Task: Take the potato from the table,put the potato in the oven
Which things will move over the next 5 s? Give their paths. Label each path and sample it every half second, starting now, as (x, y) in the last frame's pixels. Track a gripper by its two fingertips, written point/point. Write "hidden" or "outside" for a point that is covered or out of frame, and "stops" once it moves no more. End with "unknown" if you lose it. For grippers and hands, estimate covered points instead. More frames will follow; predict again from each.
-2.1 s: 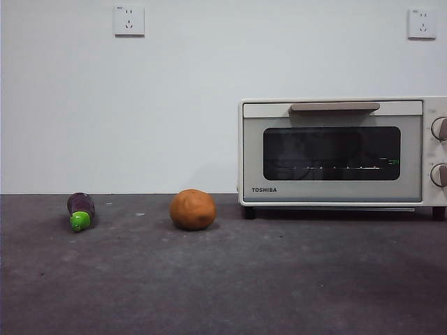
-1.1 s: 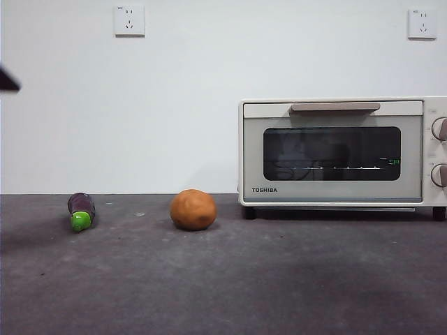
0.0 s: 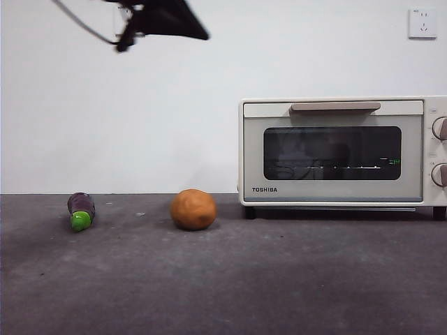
oven door with glass window: (332, 152) (332, 152) (332, 152) (332, 152) (332, 152) (333, 152) (337, 153) (342, 158) (344, 163) (346, 167) (347, 173)
left gripper: (207, 39)/(209, 37) (269, 38)/(271, 35) (298, 63)/(299, 60) (309, 66)/(311, 63) (319, 95)/(322, 93) (321, 104)/(324, 102) (333, 109)/(337, 107) (353, 127)/(356, 125) (353, 141)/(357, 138) (351, 153)/(355, 150) (347, 173)/(351, 171)

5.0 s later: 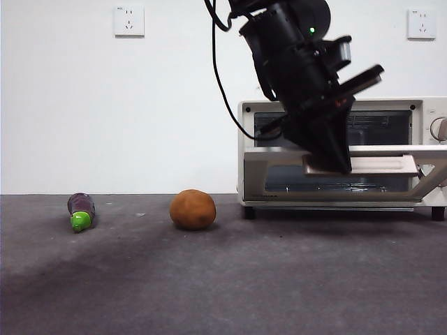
oven door with glass window: (347, 174) (347, 203) stops
left gripper: (347, 174)/(351, 172) (341, 201)/(345, 199) (342, 210)/(347, 208) (329, 96)/(333, 94) outside outside outside outside outside outside outside
right gripper: outside outside outside outside outside outside outside outside (149, 88)/(209, 114) (149, 165)/(209, 163) (156, 197)/(214, 190)

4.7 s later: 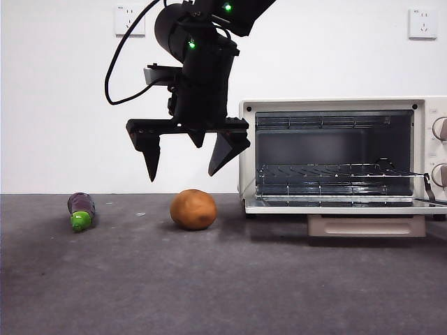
brown potato: (193, 209) (193, 209) (192, 210) (192, 162) (215, 123) (297, 100) (355, 91) (352, 115) (340, 144) (338, 148) (339, 149)
right gripper: (152, 181)/(210, 175) (158, 208)/(216, 200) (168, 220)/(214, 213) (174, 171)/(213, 167) (198, 132)/(237, 125) (280, 115)/(326, 101) (333, 107)/(386, 96) (328, 128)/(375, 125) (318, 154)/(359, 154) (317, 156)/(356, 159) (318, 151)/(366, 157)

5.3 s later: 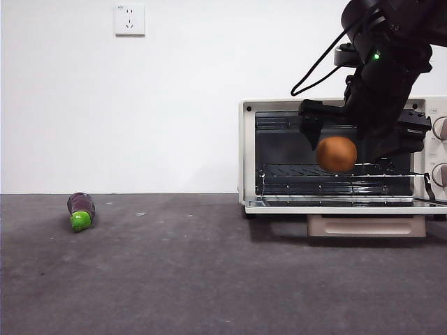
oven door with glass window: (347, 206) (347, 206) (347, 206) (347, 206) (347, 206) (347, 206) (347, 206) (347, 206) (347, 205) (347, 196) (345, 177)
left gripper: outside outside outside (192, 48)/(196, 45) (213, 169)/(216, 165) (223, 212)/(225, 208) (234, 222)/(236, 218) (243, 231)/(246, 227) (252, 236)/(255, 232) (258, 223)/(260, 219) (271, 189)/(273, 186)
right gripper: (314, 150)/(374, 158) (337, 98)/(403, 99) (366, 29)/(440, 21) outside outside outside outside outside outside outside outside

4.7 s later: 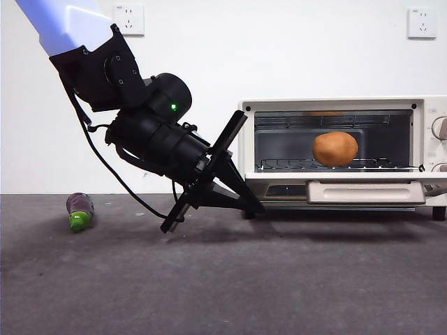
brown potato: (335, 149) (330, 147) (326, 146) (326, 149) stops
oven door with glass window: (347, 188) (343, 167) (337, 152) (334, 152) stops
left gripper: (263, 213)/(265, 210) (278, 168)/(280, 165) (289, 123)/(290, 121) (281, 99)/(283, 97) (273, 62)/(275, 60) outside outside outside outside outside outside

